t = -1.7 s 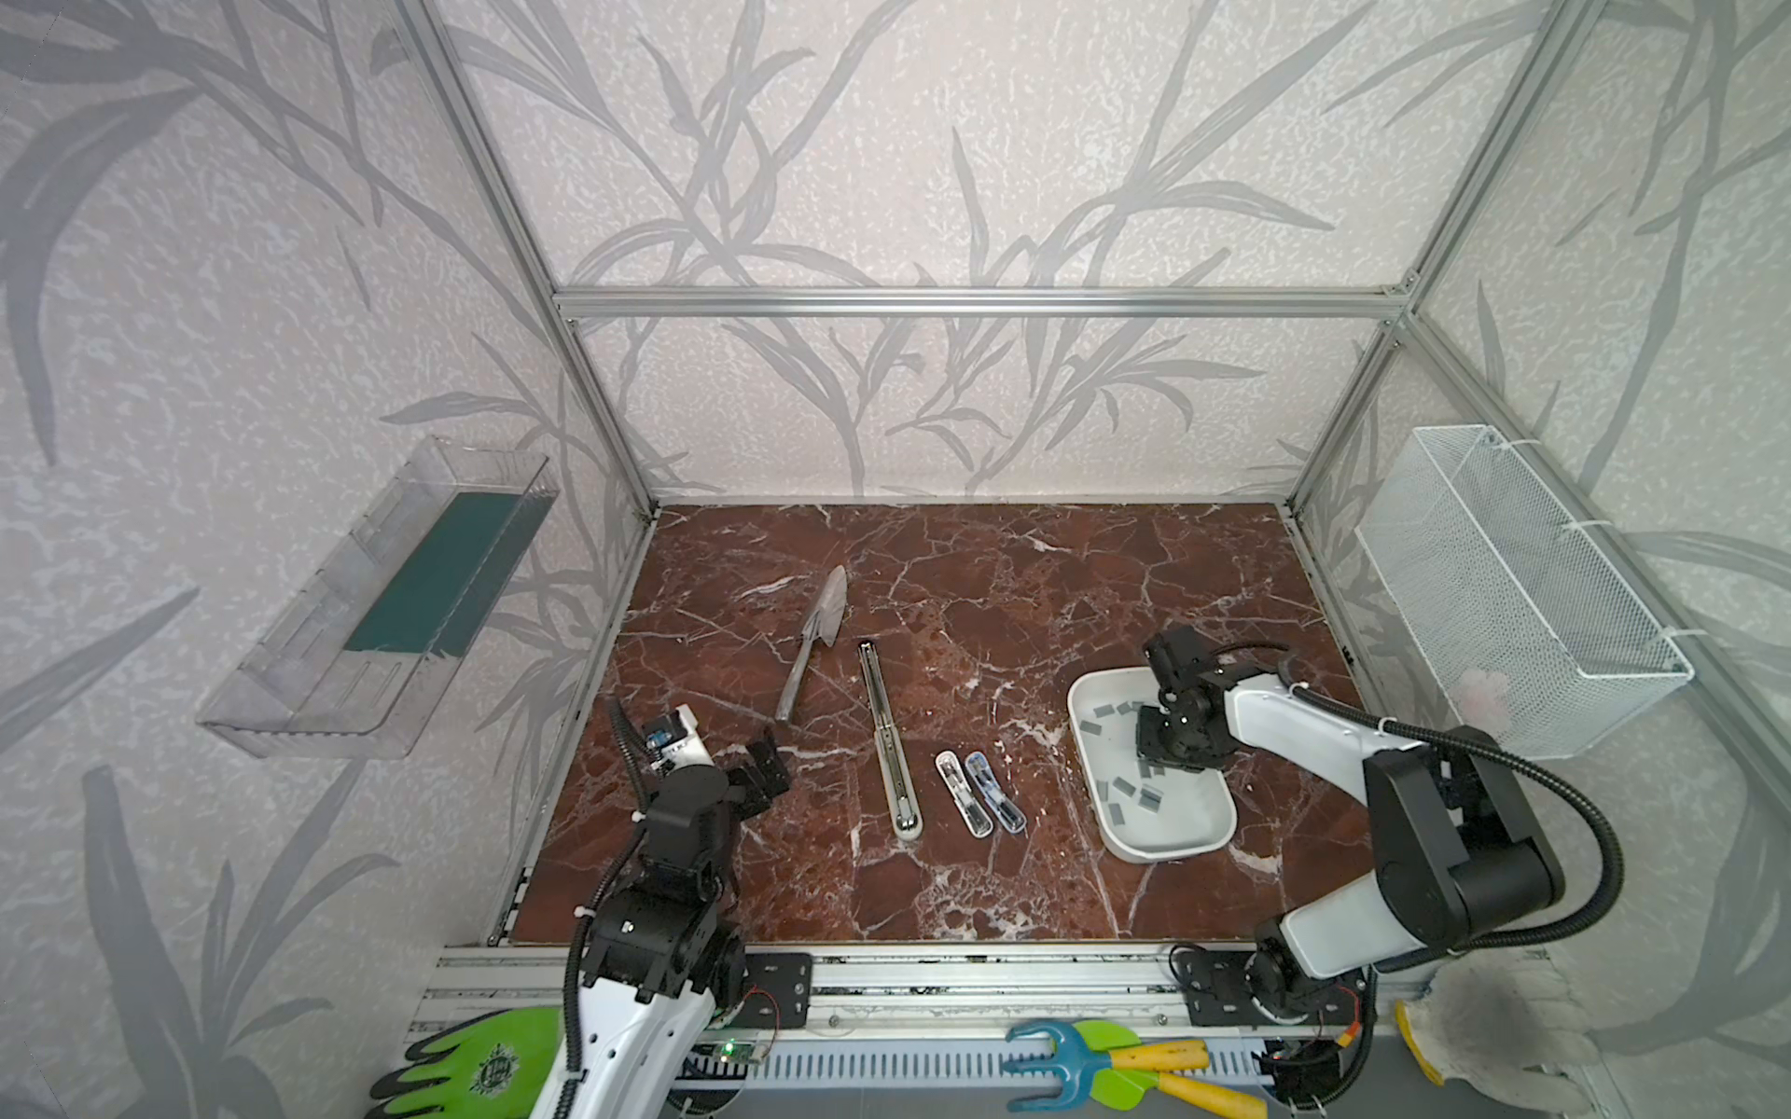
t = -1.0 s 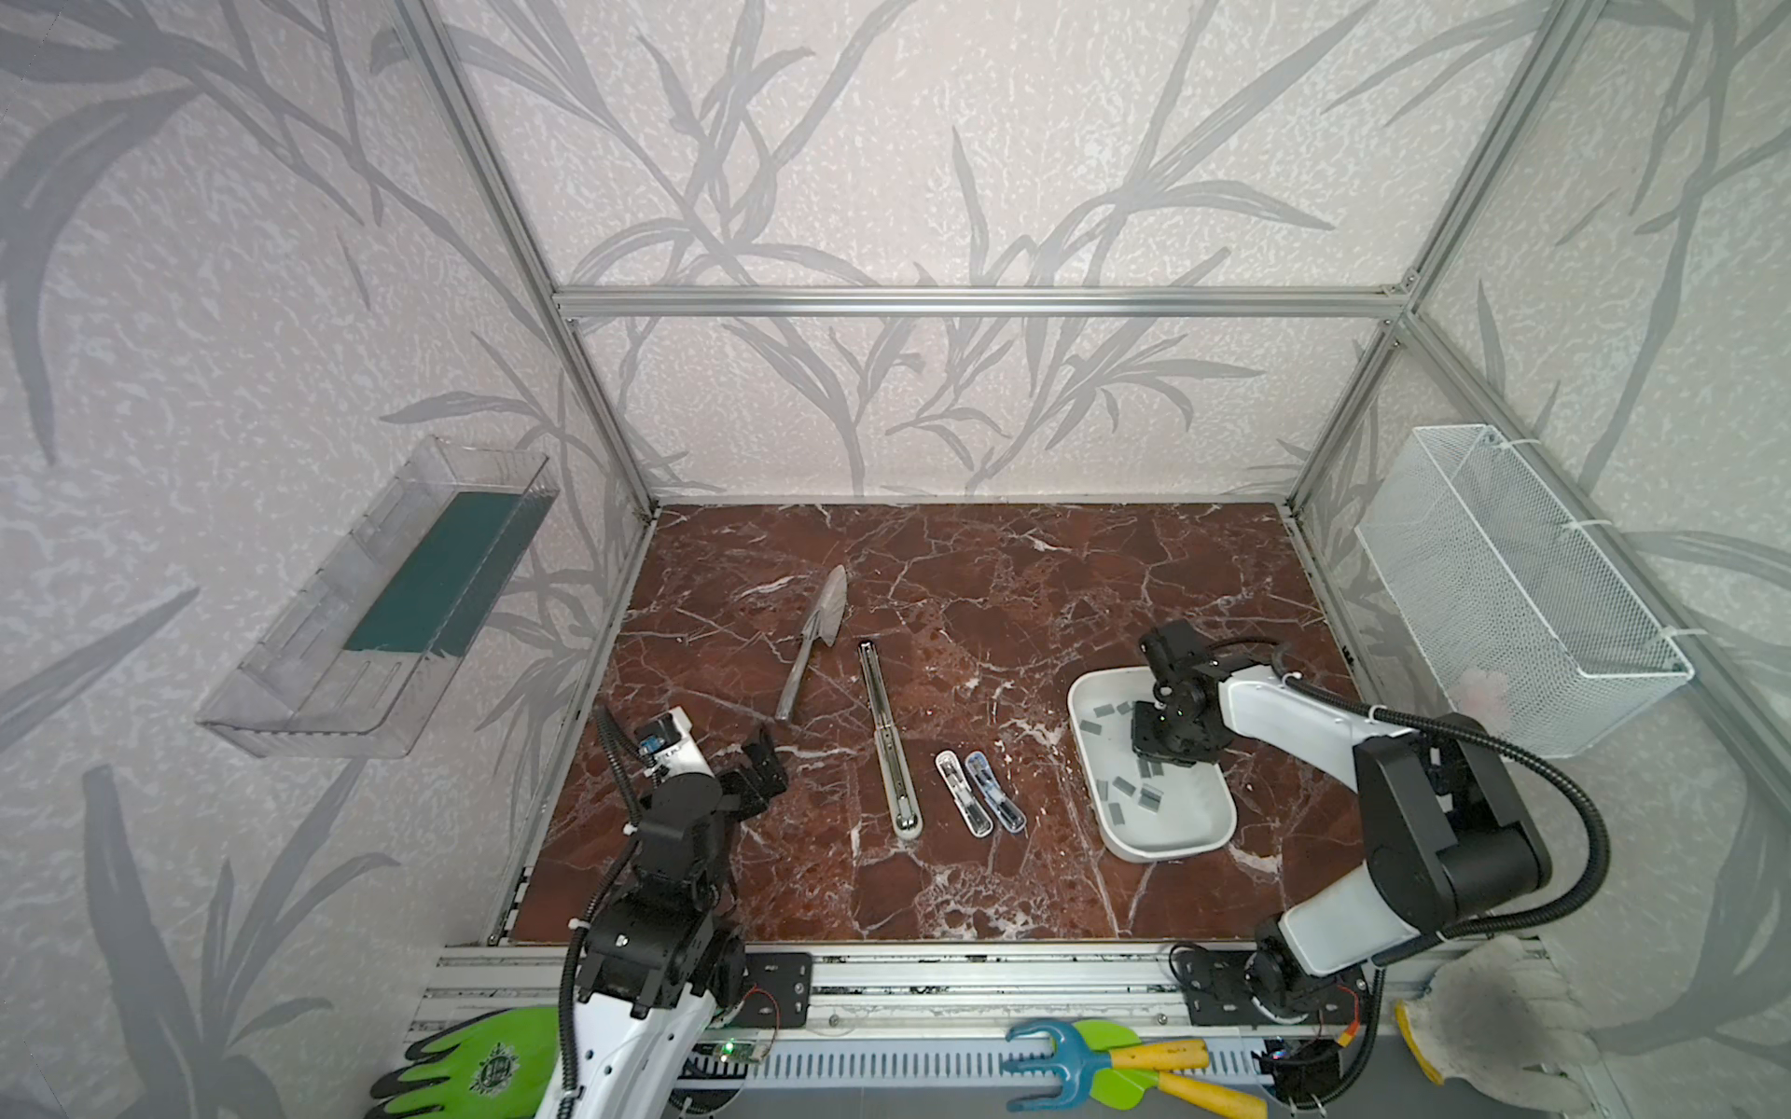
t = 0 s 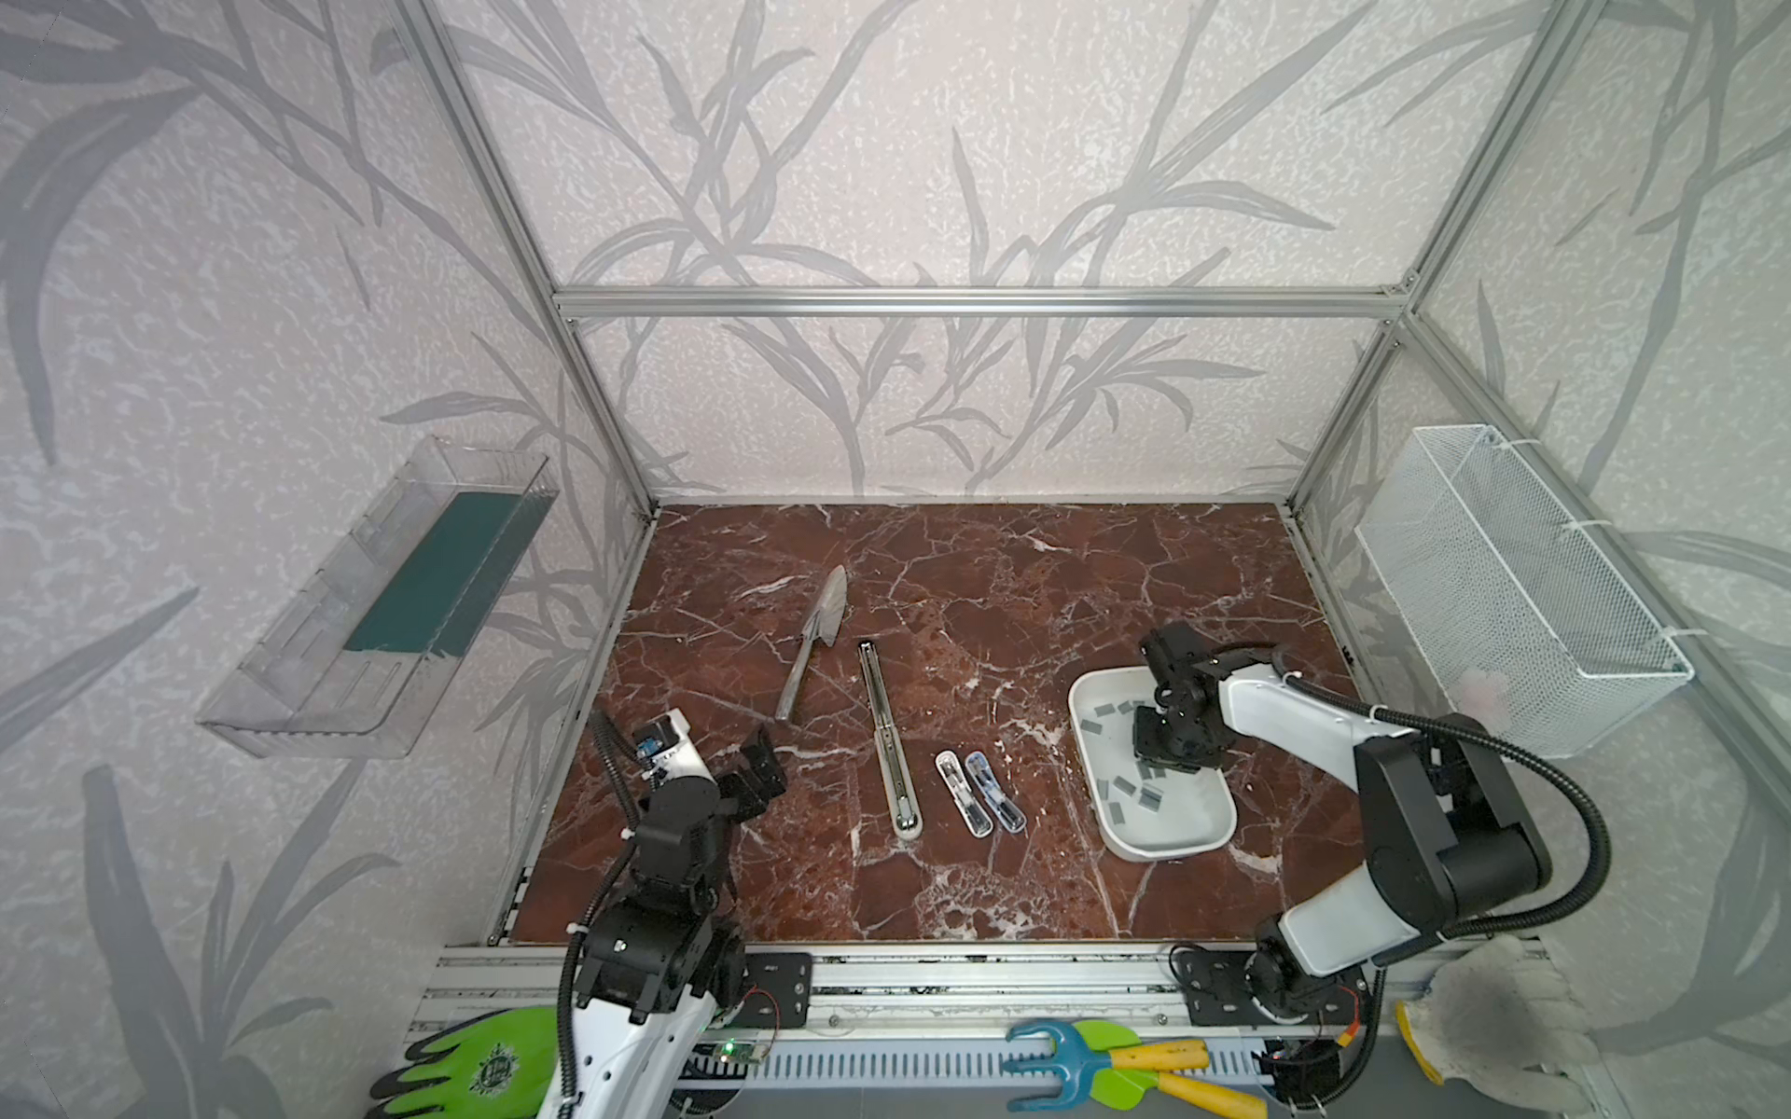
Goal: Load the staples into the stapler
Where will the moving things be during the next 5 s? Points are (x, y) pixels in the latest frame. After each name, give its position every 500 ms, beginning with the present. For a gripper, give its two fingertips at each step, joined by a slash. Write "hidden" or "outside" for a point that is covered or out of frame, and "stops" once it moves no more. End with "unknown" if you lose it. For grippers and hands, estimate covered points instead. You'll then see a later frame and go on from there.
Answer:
left gripper: (764, 725)/(781, 775) (777, 728)/(791, 780) (789, 732)/(801, 785) (842, 750)/(834, 806) stops
right gripper: (1150, 761)/(1159, 764) (1149, 747)/(1157, 750) (1148, 733)/(1156, 736) (1089, 781)/(1097, 783) (976, 825)/(985, 822) stops

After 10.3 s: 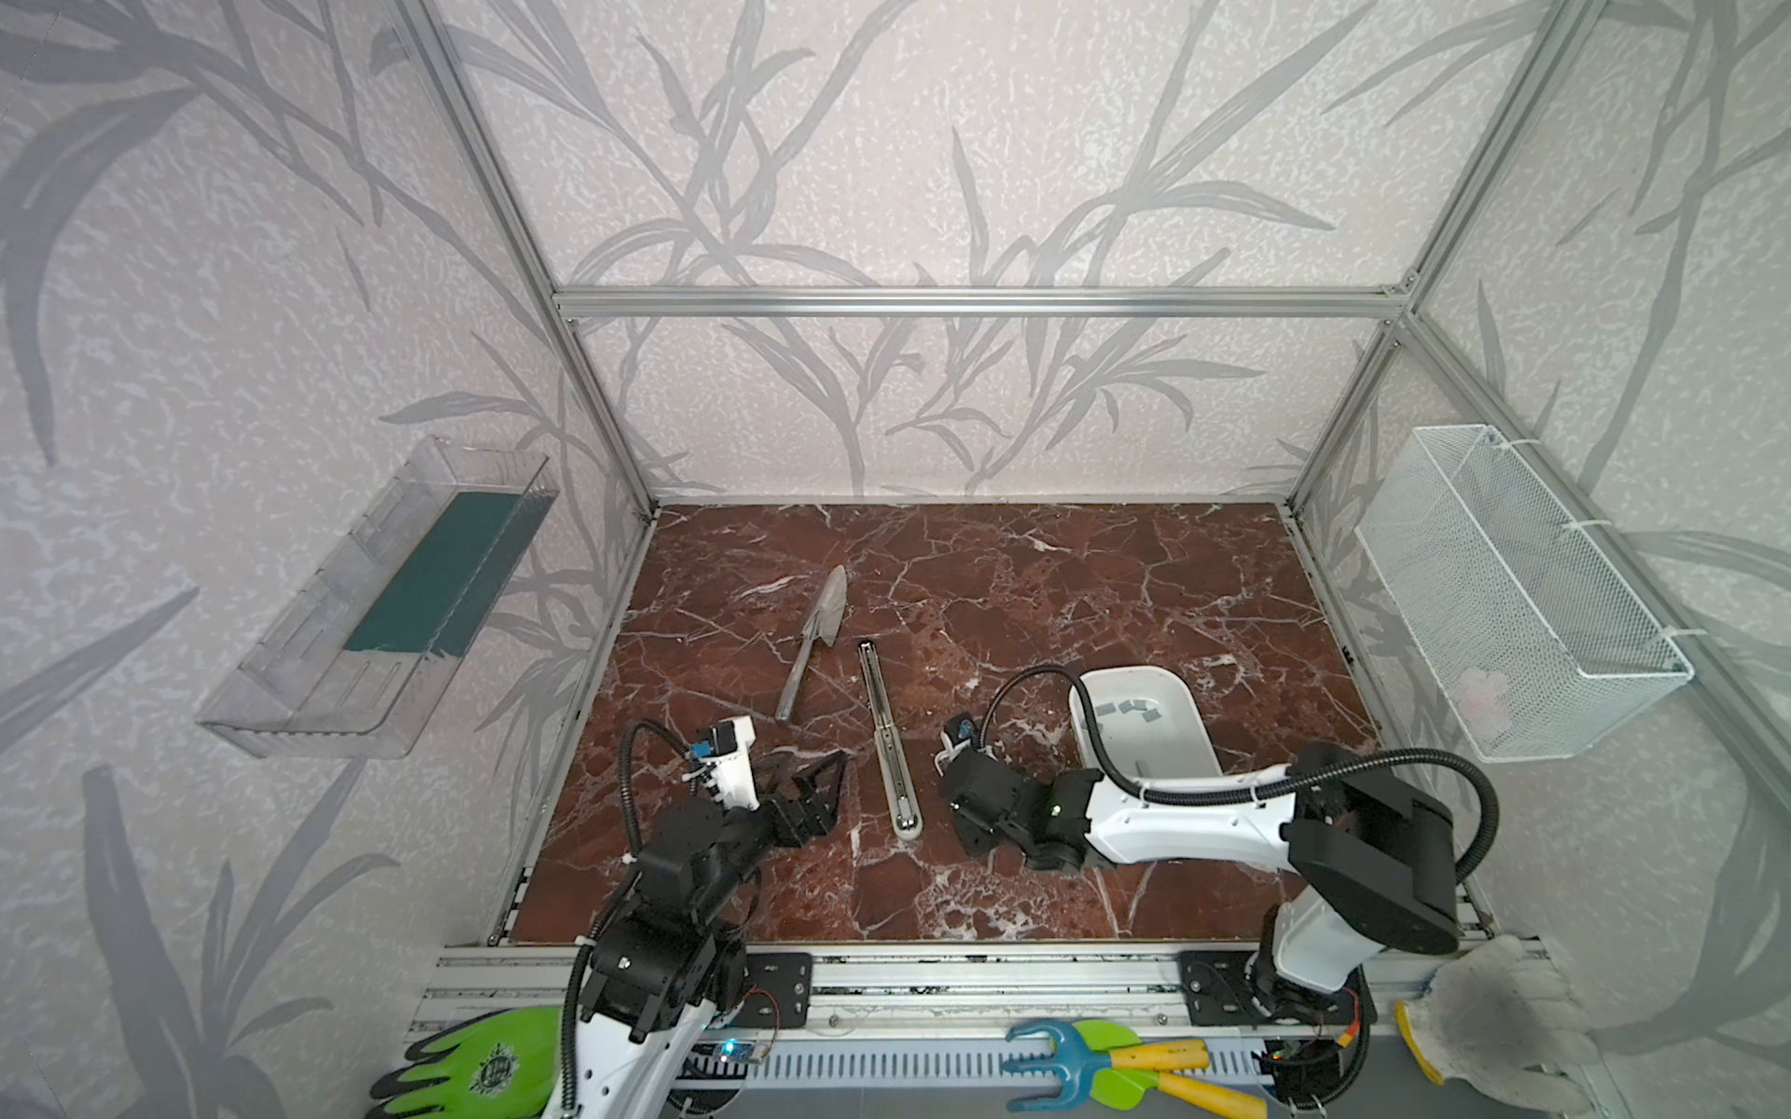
left gripper: (845, 753)/(834, 814) (845, 753)/(834, 814) (845, 753)/(834, 814) (845, 753)/(834, 814) (845, 753)/(834, 814) (826, 743)/(825, 801) (806, 734)/(815, 787) (791, 727)/(808, 777) stops
right gripper: (968, 820)/(977, 817) (969, 821)/(978, 819) (971, 825)/(979, 822) (974, 830)/(982, 828) (976, 823)/(985, 820) (1026, 787)/(1036, 789) (1079, 750)/(1091, 755) (1112, 720)/(1125, 728) (1119, 739)/(1133, 746) (1125, 764)/(1139, 769) (1127, 770)/(1141, 775)

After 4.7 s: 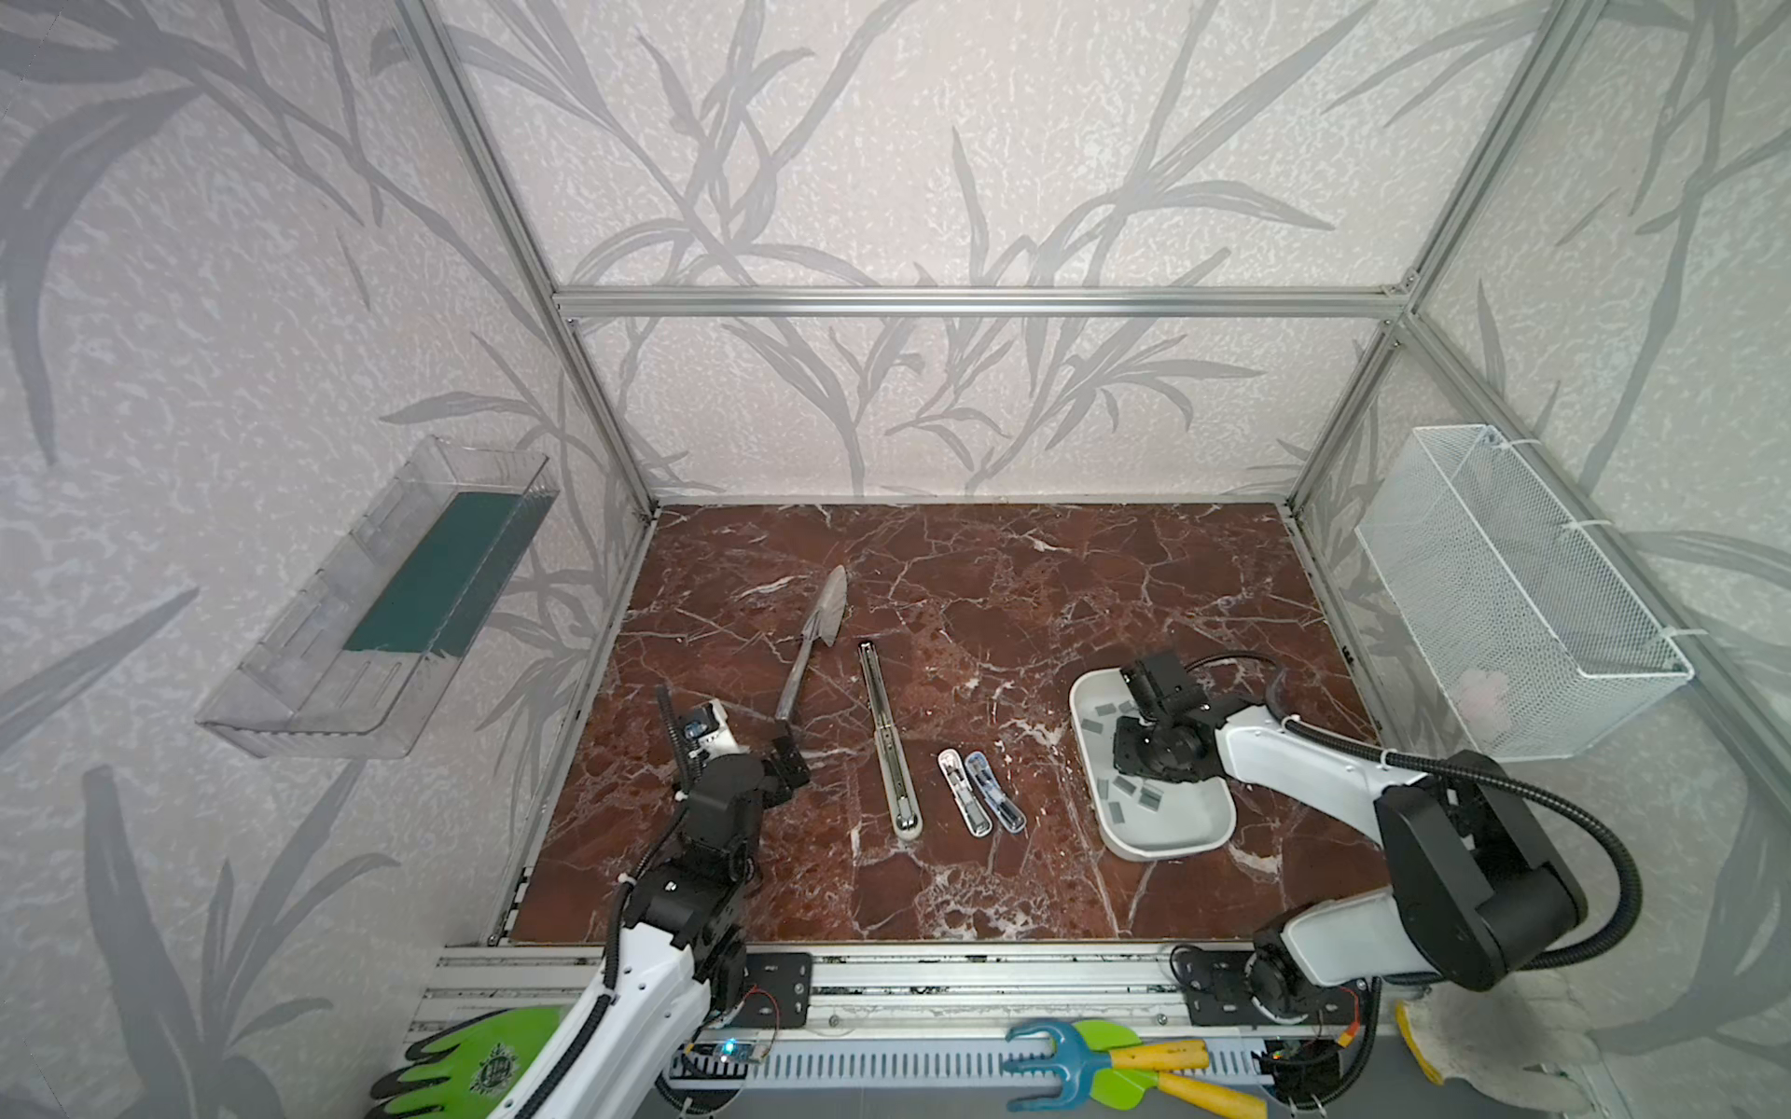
left gripper: (789, 727)/(806, 775) (789, 727)/(806, 775) (789, 727)/(806, 775) (789, 727)/(806, 775) (798, 725)/(813, 775) (834, 738)/(835, 788) (845, 741)/(852, 785) stops
right gripper: (1122, 767)/(1136, 772) (1132, 774)/(1145, 777) (1136, 771)/(1145, 774) (1136, 767)/(1145, 770) (1136, 749)/(1145, 751) (1060, 798)/(1068, 796) (1027, 816)/(1035, 813) (1024, 825)/(1033, 822) stops

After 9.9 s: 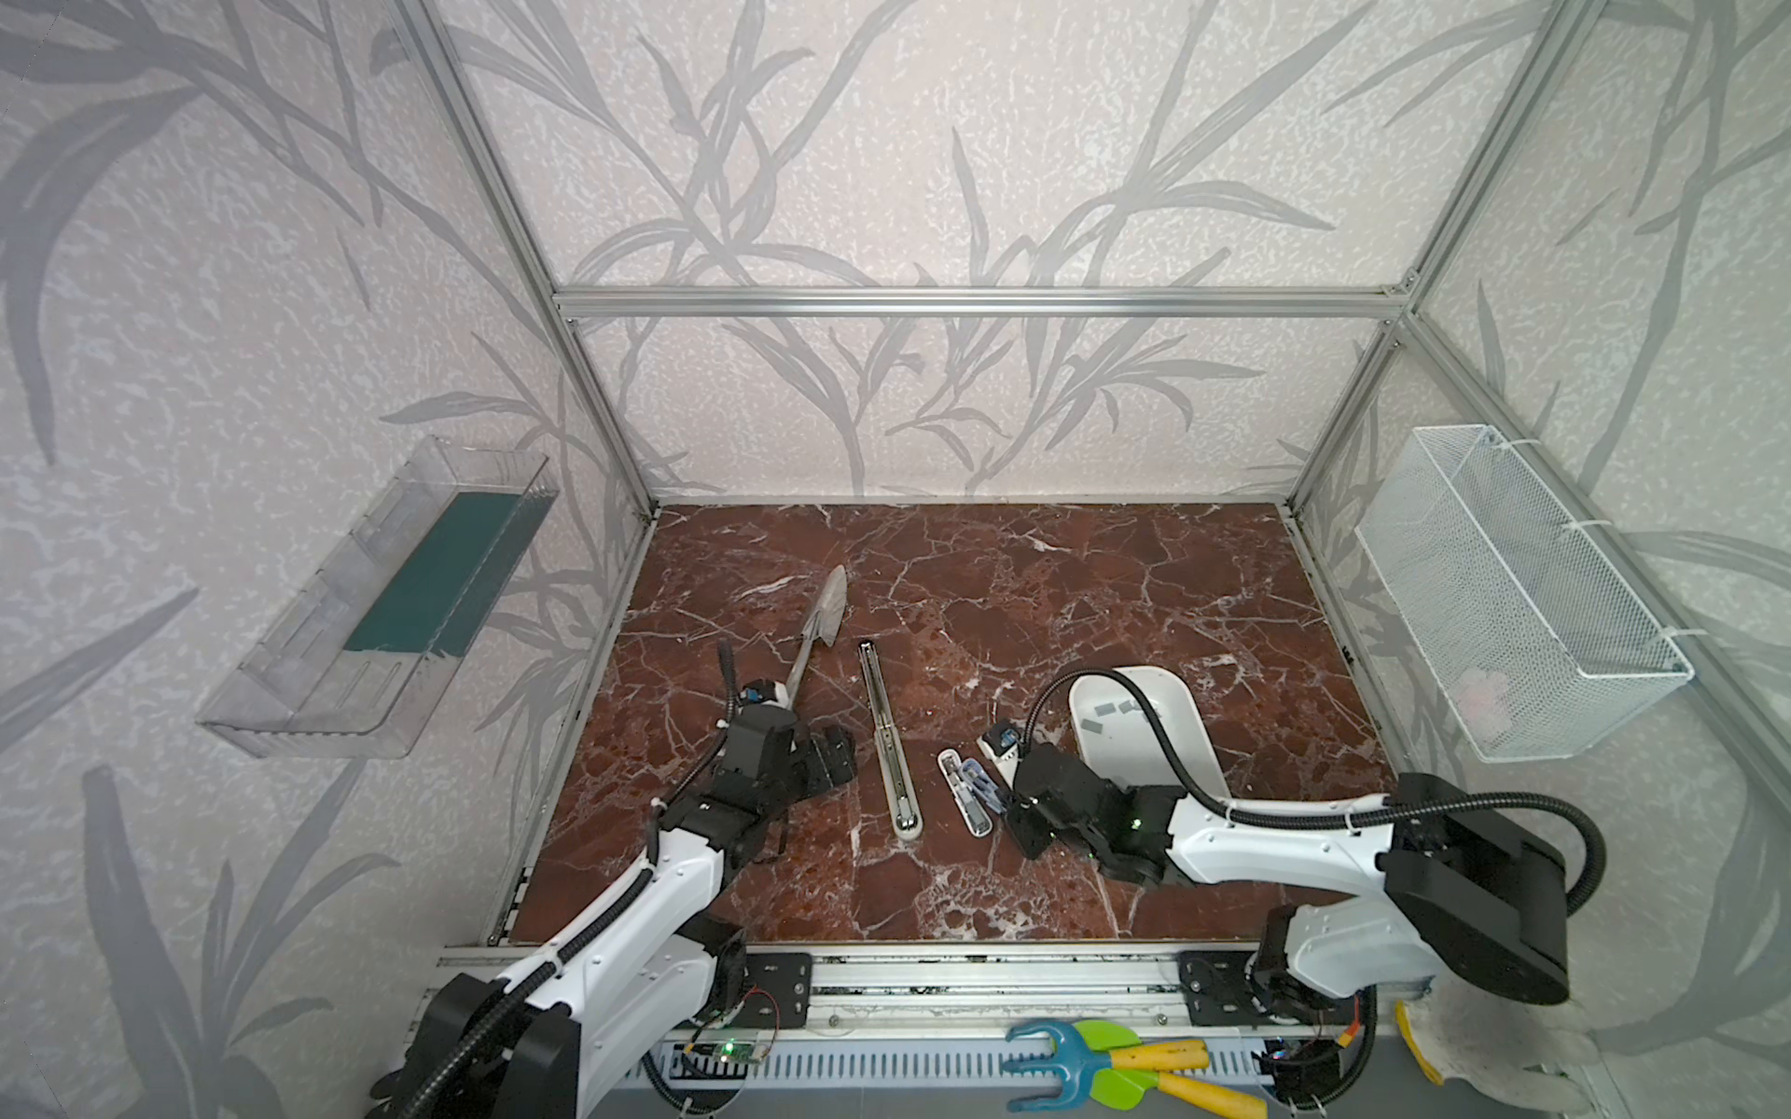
right gripper: (1007, 822)/(1016, 820) (1004, 822)/(1012, 820) (1000, 822)/(1009, 820) (999, 822)/(1007, 820) (1002, 824)/(1010, 821) (1010, 829)/(1018, 826) (1016, 834)/(1025, 831) (1026, 841)/(1034, 838) (1037, 849)/(1046, 846) (1005, 879)/(1013, 876) (939, 880)/(947, 878)

